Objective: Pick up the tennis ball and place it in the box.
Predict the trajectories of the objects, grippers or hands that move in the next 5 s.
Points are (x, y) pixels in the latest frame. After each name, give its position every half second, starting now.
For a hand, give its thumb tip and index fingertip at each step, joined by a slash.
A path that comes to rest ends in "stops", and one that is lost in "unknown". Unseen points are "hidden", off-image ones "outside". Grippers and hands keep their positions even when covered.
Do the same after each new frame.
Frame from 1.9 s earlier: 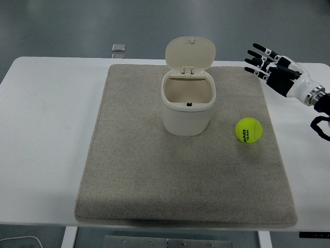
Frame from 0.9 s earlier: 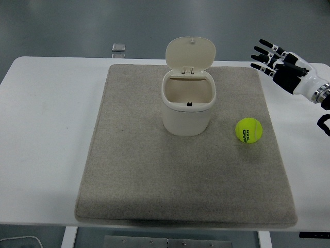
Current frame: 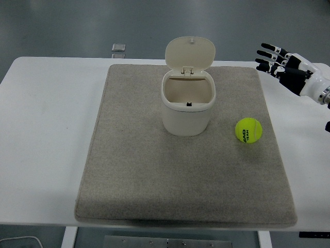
black and white robot hand: (257, 68)/(261, 45) (256, 75)/(256, 51) (260, 83)/(256, 55) (267, 108)/(253, 73) (261, 134)/(241, 100) (256, 143)/(236, 111) (255, 144)/(235, 113) (253, 146)/(234, 117) (251, 145)/(233, 120) (250, 146)/(234, 125) (251, 141)/(236, 120)

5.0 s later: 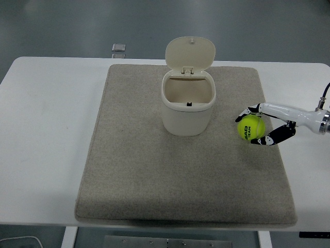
yellow tennis ball: (251, 127) (252, 112) (237, 82) (209, 76) (208, 75) (203, 80) (202, 82) (202, 83) (197, 93) (192, 99) (190, 100)
black and white robot hand: (251, 142)/(236, 121) (252, 127)/(236, 105) (239, 99)/(218, 74) (209, 92)/(192, 67) (206, 90)/(191, 64) (201, 96)/(187, 70) (199, 97)/(186, 72) (199, 98)/(186, 73) (200, 100)/(185, 67) (204, 104)/(185, 67) (220, 96)/(203, 59)

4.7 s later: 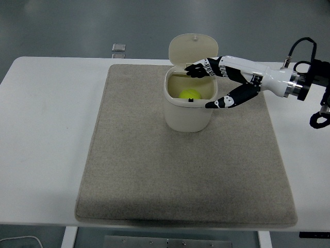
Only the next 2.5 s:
black and white robot hand: (205, 105)/(185, 69) (230, 90)/(215, 53) (242, 75)/(239, 47) (252, 64)/(257, 42) (256, 61)/(258, 47) (255, 62)/(256, 47)

